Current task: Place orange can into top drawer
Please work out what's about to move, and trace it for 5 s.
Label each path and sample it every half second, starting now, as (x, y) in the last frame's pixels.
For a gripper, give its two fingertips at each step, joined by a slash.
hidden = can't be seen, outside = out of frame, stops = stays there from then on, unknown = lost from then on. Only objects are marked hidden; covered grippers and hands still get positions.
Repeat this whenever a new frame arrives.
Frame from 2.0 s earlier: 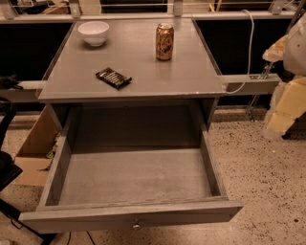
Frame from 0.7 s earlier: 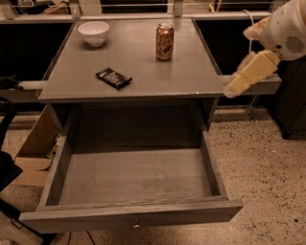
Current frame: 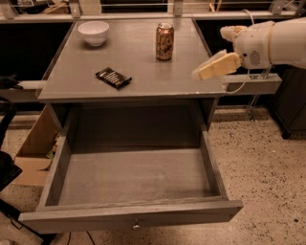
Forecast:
orange can: (165, 42) (165, 42) (165, 42) (165, 42) (165, 42) (165, 42) (165, 42) (164, 42) (164, 42) (168, 38) (178, 24)
robot gripper: (194, 76)/(222, 32) (187, 70)/(216, 30) (179, 56)/(210, 28) (175, 42)/(210, 23) (167, 39)/(202, 24) (158, 39)/(192, 25) (150, 39)/(183, 26) (149, 36)/(165, 27) (152, 35)/(158, 29) (156, 31)/(161, 25) (165, 18)/(170, 11)

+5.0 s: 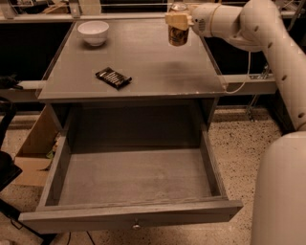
orange can: (178, 24) (191, 18) (206, 22) (222, 38) (214, 66) (193, 102) (175, 128) (164, 137) (159, 139) (144, 150) (135, 156)
robot gripper: (165, 18)/(170, 11) (176, 11)/(182, 3) (190, 16)/(196, 7) (205, 33)/(213, 20) (196, 63)/(205, 48) (176, 100)/(186, 83) (159, 128)/(169, 110) (149, 138)/(159, 119) (144, 140)/(154, 122) (129, 151)/(139, 133) (120, 157)/(130, 139)

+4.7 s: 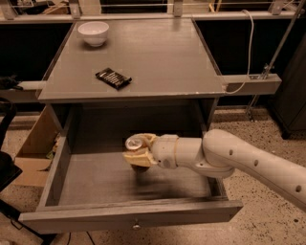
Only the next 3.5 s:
orange can: (138, 154) (133, 156) (131, 157) (131, 163) (131, 166) stops
robot gripper: (123, 156)/(133, 137) (119, 158)/(128, 139) (117, 159)/(127, 140) (115, 165)/(126, 141) (114, 173)/(131, 136) (119, 175)/(140, 127) (134, 165)/(149, 115) (154, 153)/(160, 101)

